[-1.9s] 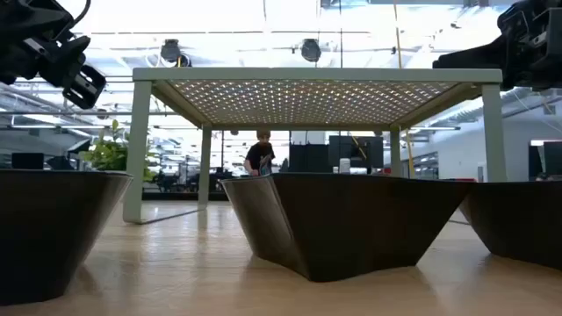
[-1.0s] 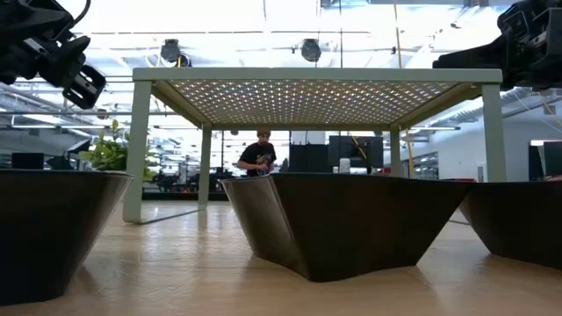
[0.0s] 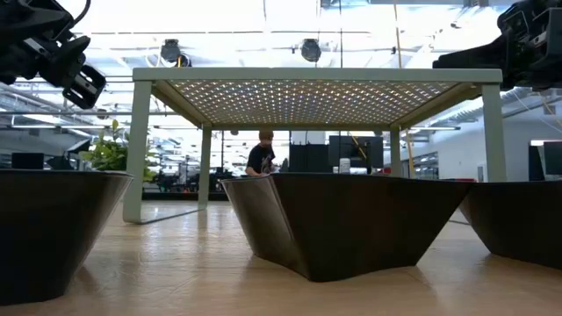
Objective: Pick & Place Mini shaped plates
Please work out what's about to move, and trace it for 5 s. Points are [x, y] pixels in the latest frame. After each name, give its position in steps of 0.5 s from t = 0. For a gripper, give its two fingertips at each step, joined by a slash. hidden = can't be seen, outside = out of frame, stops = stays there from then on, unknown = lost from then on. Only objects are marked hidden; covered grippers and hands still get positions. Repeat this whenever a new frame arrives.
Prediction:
robot's right gripper: [442, 73]/[438, 77] [442, 73]/[438, 77] [442, 73]/[438, 77] [443, 69]/[439, 78] [452, 24]/[446, 33] [436, 8]/[428, 28] [476, 122]/[483, 129] [504, 180]/[513, 183] [520, 205]/[527, 209] [509, 196]/[517, 203] [506, 196]/[514, 202]

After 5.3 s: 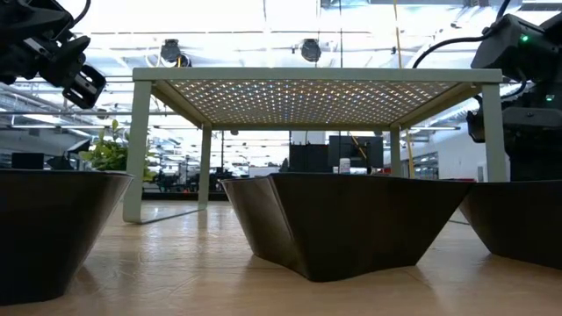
black mini shaped plate: hidden hidden hidden [437, 177] [428, 170] [417, 167] [387, 153] [380, 145] [367, 106] [370, 102] [373, 97]
robot's right gripper: [507, 197]/[514, 202] [510, 199]/[512, 201] [476, 184]/[476, 184] [433, 149]/[433, 150] [429, 150]/[429, 150] [431, 145]/[431, 145] [395, 142]/[395, 142] [392, 135]/[392, 135] [367, 68]/[367, 68] [376, 80]/[376, 80] [373, 85]/[373, 85]

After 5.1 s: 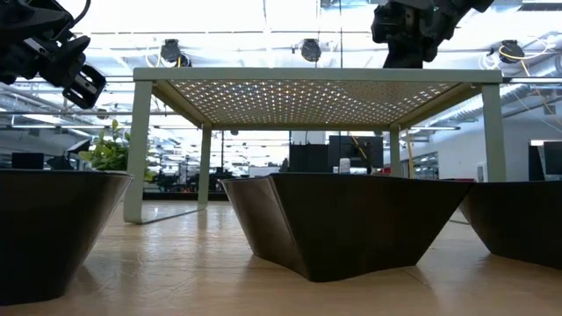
robot's right gripper: [373, 85]/[373, 85] [370, 79]/[370, 81] [368, 76]/[369, 80] outside/[401, 7] outside outside outside outside outside outside [546, 184]/[546, 184]

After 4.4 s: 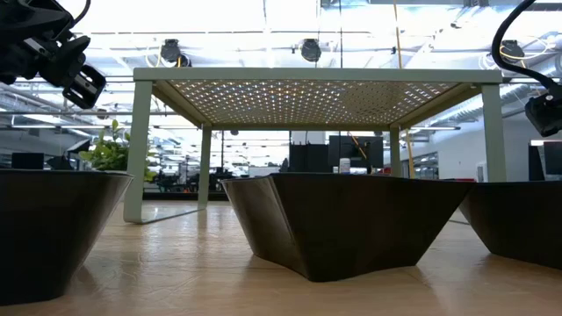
black mini shaped plate: hidden hidden [457, 154] [439, 124] hidden hidden hidden hidden hidden [352, 51] [369, 51]
robot's right gripper: outside outside [473, 156]/[473, 156] [434, 105]/[434, 105] [390, 54]/[390, 54] outside outside outside outside [335, 43]/[335, 43] [351, 35]/[351, 35]

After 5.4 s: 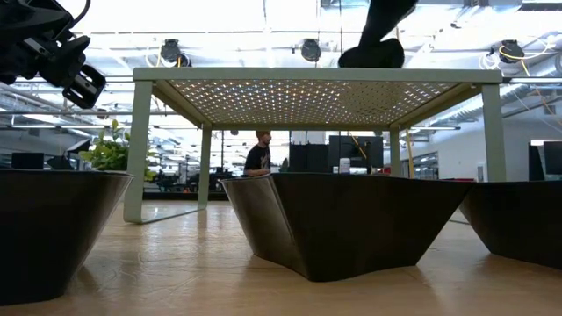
black mini shaped plate: [371, 64] [372, 68] [372, 75] [370, 87] [370, 92] stops
robot's right gripper: [358, 53]/[358, 53] [362, 59]/[362, 59] [362, 60]/[362, 60] [362, 60]/[362, 60] [365, 61]/[365, 59] [521, 47]/[517, 52] outside outside outside outside outside

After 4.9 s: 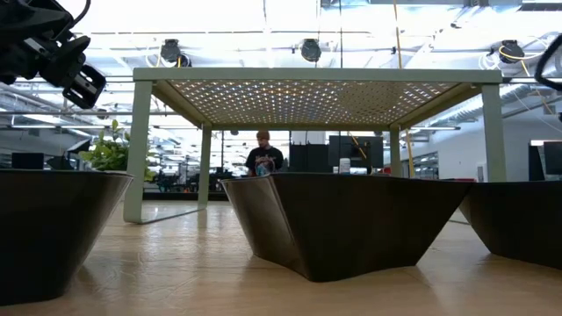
black mini shaped plate: hidden hidden [489, 158] [453, 137] [433, 122] [410, 101] [386, 79] [361, 56] [336, 34] [341, 17] [341, 40]
robot's right gripper: outside outside [494, 135]/[494, 135] [464, 113]/[464, 113] [453, 107]/[453, 107] [437, 83]/[437, 83] [431, 76]/[431, 76] [370, 40]/[370, 40] [354, 22]/[354, 22] outside [357, 51]/[357, 51]

